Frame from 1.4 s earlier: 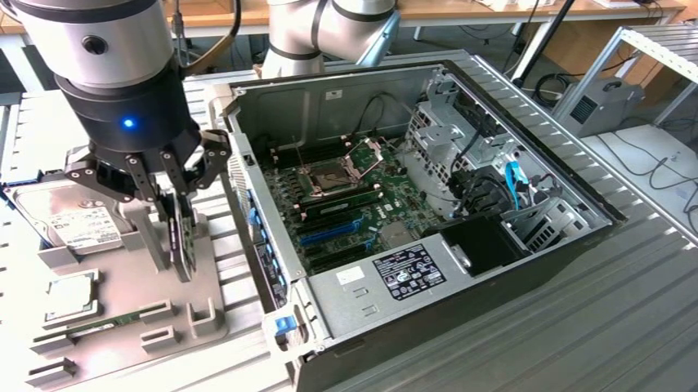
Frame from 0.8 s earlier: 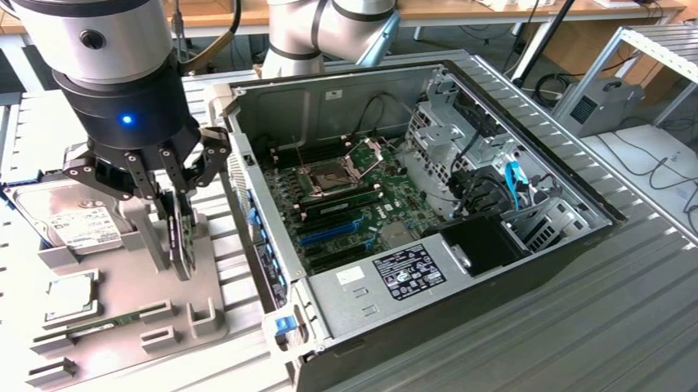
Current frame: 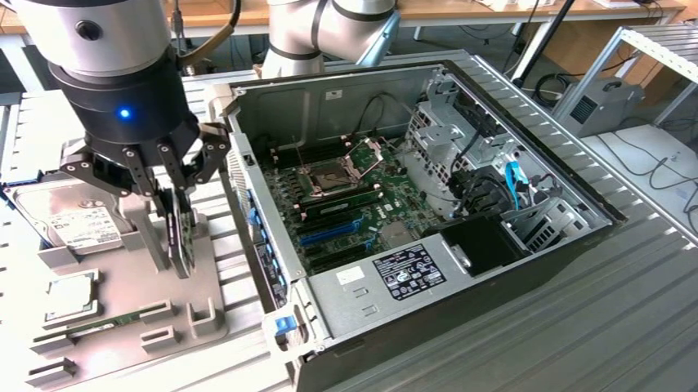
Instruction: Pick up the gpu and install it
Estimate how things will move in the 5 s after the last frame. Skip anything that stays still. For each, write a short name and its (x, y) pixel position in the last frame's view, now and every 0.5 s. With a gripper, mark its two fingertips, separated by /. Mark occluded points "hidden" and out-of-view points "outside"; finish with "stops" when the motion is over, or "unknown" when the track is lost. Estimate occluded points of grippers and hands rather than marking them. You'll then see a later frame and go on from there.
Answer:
gripper: (185, 207)/(169, 211) (185, 206)/(168, 209) (184, 204)/(167, 207) (184, 202)/(167, 206) (183, 201)/(166, 204) (183, 199)/(166, 203) (182, 198)/(165, 201) (182, 197)/(165, 200) stops

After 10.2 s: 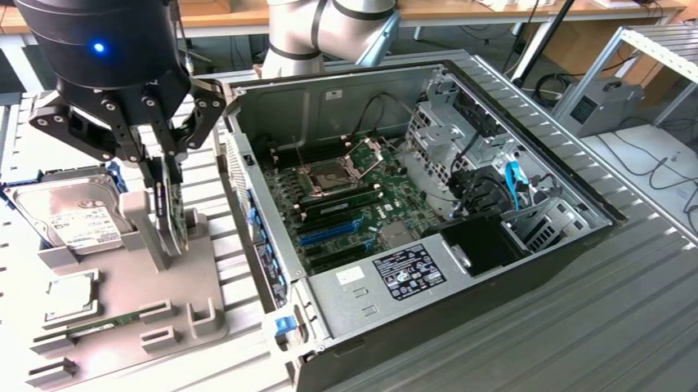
graphics card: (170, 207) (169, 206) (169, 204) (168, 203) (167, 202) (166, 200) (166, 199) (166, 197) stops
gripper: (176, 178)/(157, 181) (175, 177)/(157, 180) (175, 175)/(156, 178) (174, 174)/(156, 177) (174, 172)/(155, 175) (173, 169)/(154, 173) (173, 168)/(154, 171) (172, 166)/(153, 170) (172, 165)/(152, 168) stops

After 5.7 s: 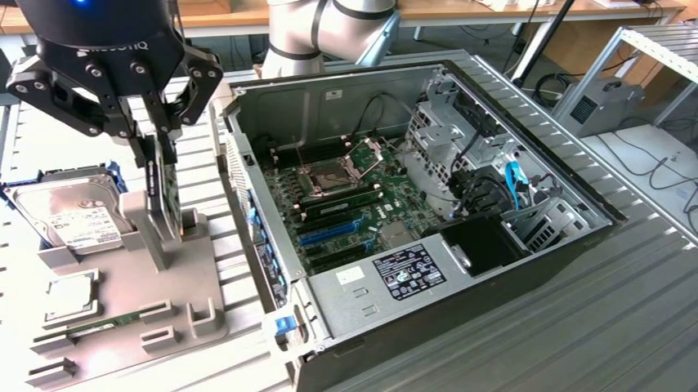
graphics card: (164, 191) (163, 189) (162, 188) (161, 186) (160, 184) (160, 183) (159, 181) (159, 180) (158, 178) stops
gripper: (170, 159)/(150, 162) (169, 158)/(149, 161) (169, 156)/(149, 159) (168, 154)/(148, 158) (168, 153)/(148, 156) (167, 152)/(147, 155) (167, 150)/(146, 153) (166, 148)/(146, 151) (165, 146)/(145, 149) stops

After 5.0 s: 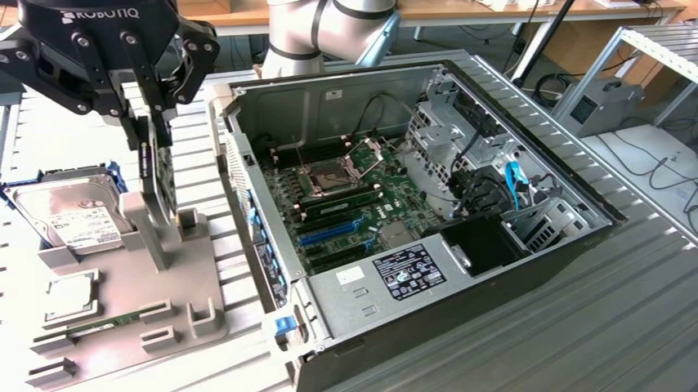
graphics card: (157, 174) (156, 172) (156, 170) (155, 168) (154, 165) (151, 156) (146, 143) (138, 122) stops
gripper: (164, 142)/(144, 145) (164, 140)/(143, 143) (163, 138)/(142, 141) (162, 137)/(141, 140) (162, 135)/(141, 137) (160, 130)/(139, 133) (155, 113)/(132, 115) (149, 93)/(125, 95) (147, 87)/(122, 90) stops

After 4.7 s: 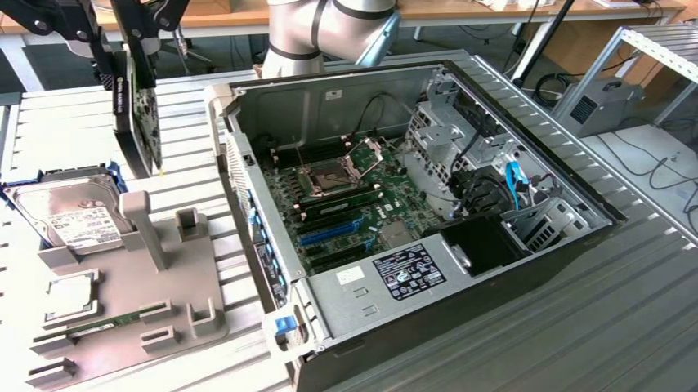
graphics card: (137, 118) (137, 118) (139, 122) (143, 129) (147, 137) (152, 145) (155, 155) (158, 164) (161, 173) (164, 177) (167, 178)
gripper: (146, 84)/(121, 87) (146, 84)/(121, 86) (146, 86)/(122, 89) (153, 95)/(129, 97) (156, 104)/(133, 107) (159, 115)/(137, 118) (162, 124)/(140, 127) (165, 132)/(144, 135) (168, 141)/(147, 144) (170, 149)/(150, 152) (173, 149)/(153, 152)

